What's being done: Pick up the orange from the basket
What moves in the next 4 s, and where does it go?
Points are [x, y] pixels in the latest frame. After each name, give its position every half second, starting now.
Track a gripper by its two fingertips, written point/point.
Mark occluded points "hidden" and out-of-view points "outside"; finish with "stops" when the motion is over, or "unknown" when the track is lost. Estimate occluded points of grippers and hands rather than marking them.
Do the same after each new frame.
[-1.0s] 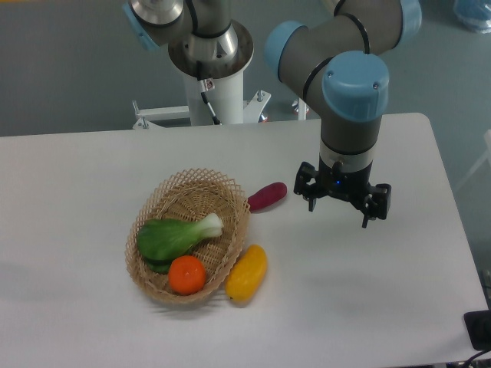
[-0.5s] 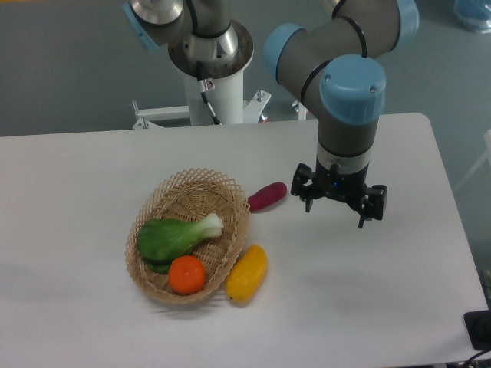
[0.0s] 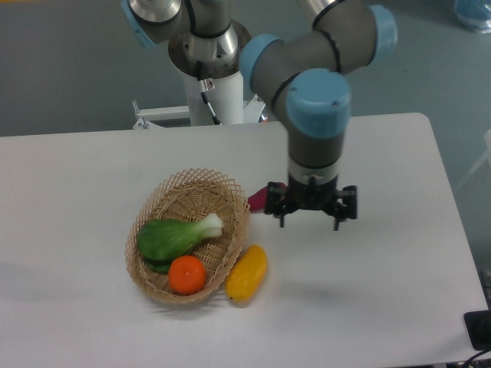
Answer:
orange: [187, 275] [187, 275] [187, 275] [187, 275] [187, 275] [187, 275] [186, 276] [212, 268] [237, 260]
gripper: [333, 226]/[284, 224] [253, 230]/[207, 232] [207, 251]/[162, 257] [203, 264]/[159, 273] [205, 266]/[162, 274] [207, 270]/[165, 278] [200, 273]/[173, 278] [200, 270]/[171, 274] [232, 260]/[197, 259]

